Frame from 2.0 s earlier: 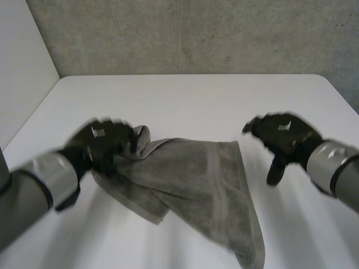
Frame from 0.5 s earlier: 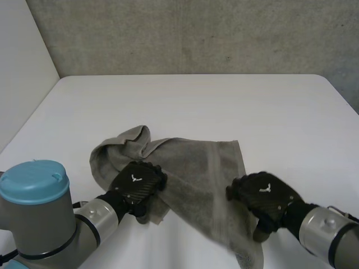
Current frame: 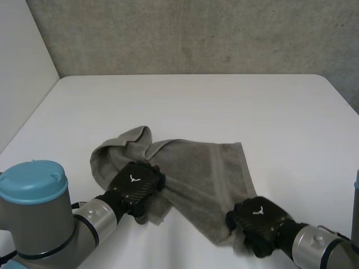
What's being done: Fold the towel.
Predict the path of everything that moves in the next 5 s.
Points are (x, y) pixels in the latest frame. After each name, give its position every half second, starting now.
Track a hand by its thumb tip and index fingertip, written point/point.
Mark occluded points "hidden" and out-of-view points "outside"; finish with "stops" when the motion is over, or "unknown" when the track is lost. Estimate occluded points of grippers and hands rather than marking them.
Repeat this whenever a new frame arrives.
gray towel: (185, 180) (182, 166) (187, 166) (190, 166) (191, 166) (192, 166) (194, 166) (197, 163) (189, 155) (179, 149) (176, 154)
left robot hand: (141, 221)/(161, 188) (144, 224)/(164, 190) (168, 222)/(186, 189) (179, 224)/(194, 197) (183, 222)/(197, 199) (183, 218)/(196, 196) (182, 214)/(195, 193) (169, 197)/(180, 179) (121, 162)/(126, 147) (79, 138)/(82, 126) (64, 137)/(67, 125)
right robot hand: (247, 244)/(231, 227) (282, 164)/(277, 149) (288, 173)/(282, 130) (291, 183)/(280, 138) (291, 189)/(278, 142) (290, 191)/(277, 144) (290, 193)/(276, 146) (290, 192)/(274, 145) (292, 169)/(281, 141) (301, 149)/(296, 129) (300, 181)/(288, 143)

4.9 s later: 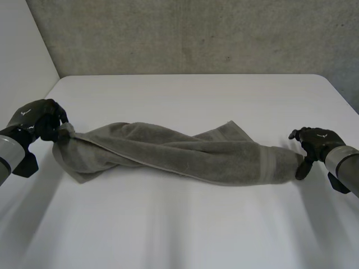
gray towel: (176, 154) (177, 155) (177, 155) (176, 154) (176, 155) (173, 154) (177, 128) (180, 126) (179, 129) (178, 123) (197, 137)
left robot hand: (64, 137)/(67, 124) (66, 140)/(68, 128) (68, 142)/(70, 131) (71, 145)/(73, 133) (73, 146)/(76, 134) (75, 147)/(77, 135) (54, 86)/(55, 70) (50, 63)/(49, 48) (66, 84)/(64, 71) (83, 109)/(84, 98) (67, 126)/(67, 114)
right robot hand: (299, 177)/(290, 138) (302, 195)/(278, 163) (298, 194)/(275, 163) (293, 193)/(271, 164) (289, 190)/(268, 165) (284, 186)/(266, 166) (312, 105)/(300, 88) (318, 64)/(308, 50) (299, 89)/(289, 77) (278, 133)/(267, 122) (336, 130)/(326, 119)

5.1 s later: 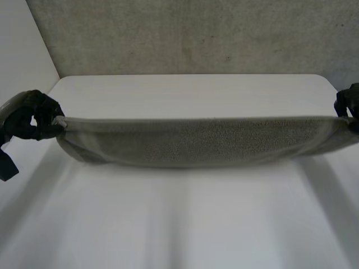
gray towel: (202, 141) (201, 155) (201, 151) (201, 147) (201, 146) (202, 146) (207, 148) (205, 149) (189, 153) (192, 153) (192, 162)
left robot hand: (62, 129)/(62, 117) (96, 129)/(97, 118) (96, 132)/(101, 110) (95, 136)/(106, 102) (89, 158)/(107, 124) (95, 165)/(105, 130) (98, 150)/(105, 112) (113, 110)/(116, 67) (132, 138)/(137, 100) (140, 157)/(150, 120) (134, 132)/(139, 91)
right robot hand: (351, 127)/(342, 115) (296, 133)/(286, 123) (298, 133)/(286, 111) (299, 133)/(286, 99) (307, 168)/(289, 132) (307, 168)/(297, 148) (300, 151)/(293, 137) (190, 119)/(179, 108) (236, 161)/(219, 136) (251, 174)/(242, 157) (178, 190)/(163, 169)

